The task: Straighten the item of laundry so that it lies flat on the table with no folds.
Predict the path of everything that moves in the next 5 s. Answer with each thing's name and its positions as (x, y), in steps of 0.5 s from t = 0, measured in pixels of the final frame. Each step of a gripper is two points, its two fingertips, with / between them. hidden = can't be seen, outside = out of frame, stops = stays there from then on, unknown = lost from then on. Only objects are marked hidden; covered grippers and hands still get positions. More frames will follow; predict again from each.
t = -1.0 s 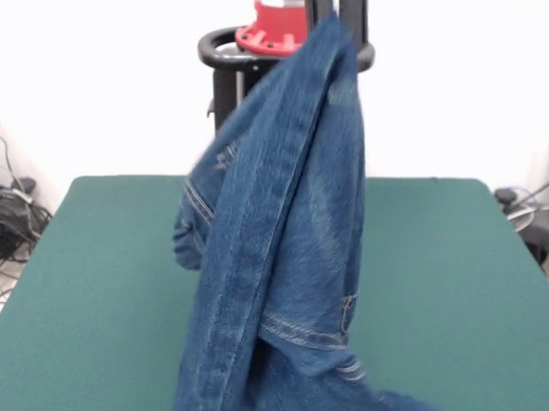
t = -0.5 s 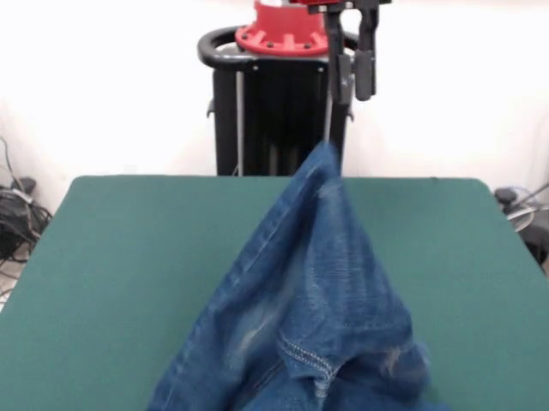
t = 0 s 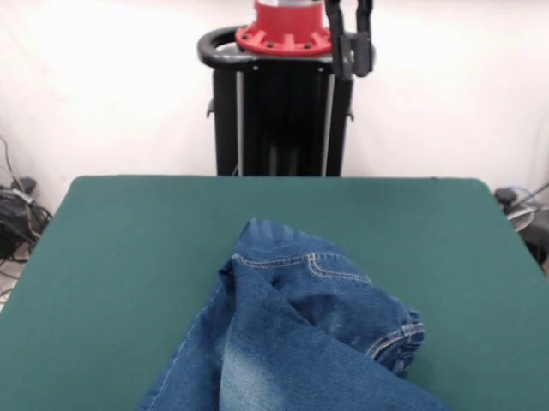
gripper: (359, 69)/(359, 69) (367, 123)/(367, 123) (439, 192)/(439, 192) (446, 242)/(446, 242) (414, 288)/(408, 289) (423, 300)/(387, 308) (423, 308)/(386, 315) (412, 318)/(376, 323) (395, 336)/(359, 341) (406, 338)/(371, 344) (430, 307)/(396, 313)

